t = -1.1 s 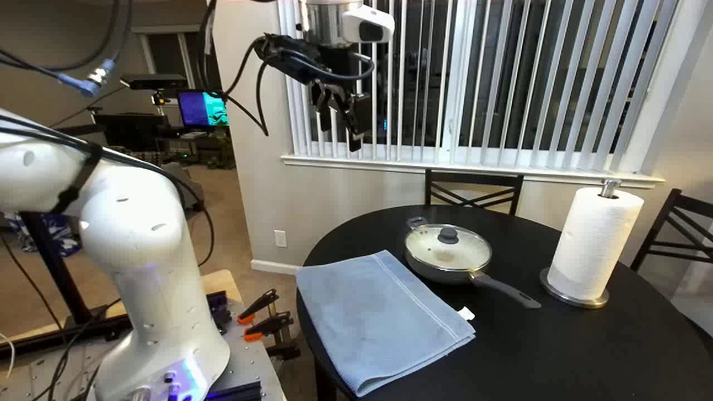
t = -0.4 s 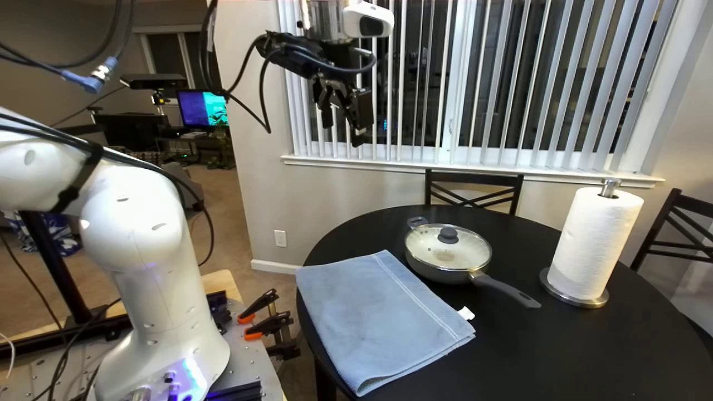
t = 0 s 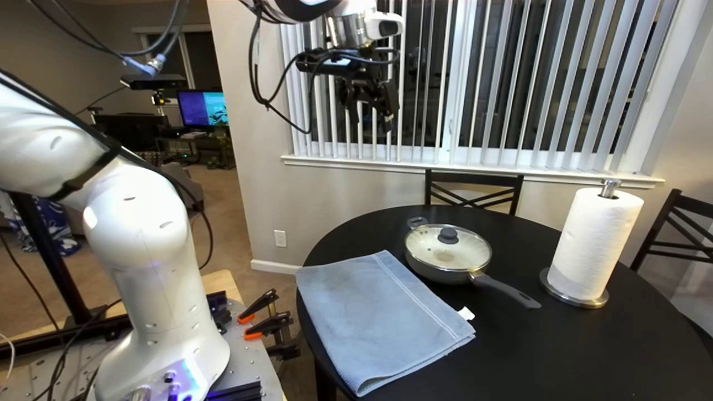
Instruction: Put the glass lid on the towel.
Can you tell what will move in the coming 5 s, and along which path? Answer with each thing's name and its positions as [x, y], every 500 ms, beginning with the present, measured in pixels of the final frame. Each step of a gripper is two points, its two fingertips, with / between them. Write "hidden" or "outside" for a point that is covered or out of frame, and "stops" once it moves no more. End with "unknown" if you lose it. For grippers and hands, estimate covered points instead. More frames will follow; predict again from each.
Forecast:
glass lid with dark knob: [448, 246] [448, 246] [448, 246] [448, 246] [448, 246] [448, 246] [448, 246] [448, 246] [448, 246] [448, 245] [452, 231]
gripper: [386, 132]/[357, 125] [418, 182]/[392, 174] [421, 187]/[394, 178] [424, 190]/[398, 181] [445, 222]/[421, 212] [460, 230]/[437, 220] [463, 235]/[440, 224] [459, 238]/[437, 227] [457, 240]/[438, 230] [454, 241]/[440, 234] [461, 222]/[447, 216]

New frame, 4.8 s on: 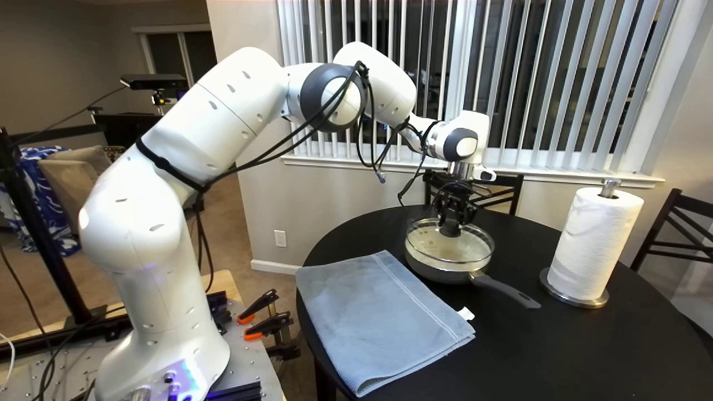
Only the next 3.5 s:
glass lid with dark knob: [450, 239] [453, 220] [431, 227] [409, 250] [391, 267] [381, 278] [371, 289] [365, 295]
gripper: [456, 234]/[443, 227] [460, 213]/[445, 206] [437, 222]/[424, 214] [417, 244]/[405, 235] [382, 266]/[370, 256] [359, 277]/[347, 267] [361, 280]/[349, 270] [376, 291]/[364, 279]

